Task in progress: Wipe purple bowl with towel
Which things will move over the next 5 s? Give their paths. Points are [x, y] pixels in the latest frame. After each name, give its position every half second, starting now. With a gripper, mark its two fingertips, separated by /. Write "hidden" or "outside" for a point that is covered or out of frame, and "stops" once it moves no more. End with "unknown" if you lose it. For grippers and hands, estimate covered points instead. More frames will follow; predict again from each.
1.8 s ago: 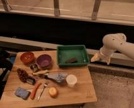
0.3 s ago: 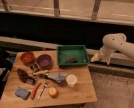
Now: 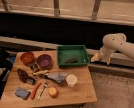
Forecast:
blue-grey towel: [58, 77] [58, 77] [58, 77] [58, 77] [58, 77] [58, 77] [58, 77] [58, 77] [58, 77] [58, 77] [57, 72]
robot's right gripper: [94, 61]/[109, 63] [93, 61]/[108, 63] [83, 62]/[97, 62] [73, 62]/[86, 60] [67, 67]/[79, 62] [66, 68]/[78, 63] [56, 73]/[66, 67] [55, 76]/[66, 69] [56, 77]/[67, 71] [60, 76]/[64, 73] [62, 72]/[63, 72]

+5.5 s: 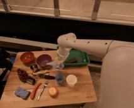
blue-grey towel: [56, 65] [52, 63] [47, 61] [45, 60] [44, 59] [42, 59] [43, 61] [43, 60] [43, 60] stops
robot's right gripper: [60, 63]/[61, 63] [53, 58]/[53, 57] [52, 58]/[53, 58] [43, 56]/[44, 56] [42, 55]/[43, 55] [43, 55]/[43, 55] [48, 61]/[49, 60] [49, 59]/[50, 59] [46, 58]/[46, 58] [47, 59]/[47, 59] [48, 57]/[49, 56]

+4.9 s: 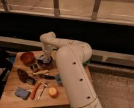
blue-grey towel: [44, 59] [42, 59] [41, 62] [42, 60] [43, 59] [44, 60] [46, 60] [46, 59] [45, 61] stops
robot's right gripper: [48, 57]/[49, 57] [45, 56]/[46, 56] [44, 60]/[45, 59] [49, 57]/[50, 57] [46, 55]/[47, 54] [46, 59]/[47, 58] [51, 59]/[52, 59] [47, 56]/[48, 55] [45, 58]/[46, 58] [48, 61]/[54, 58] [43, 59]/[53, 54]

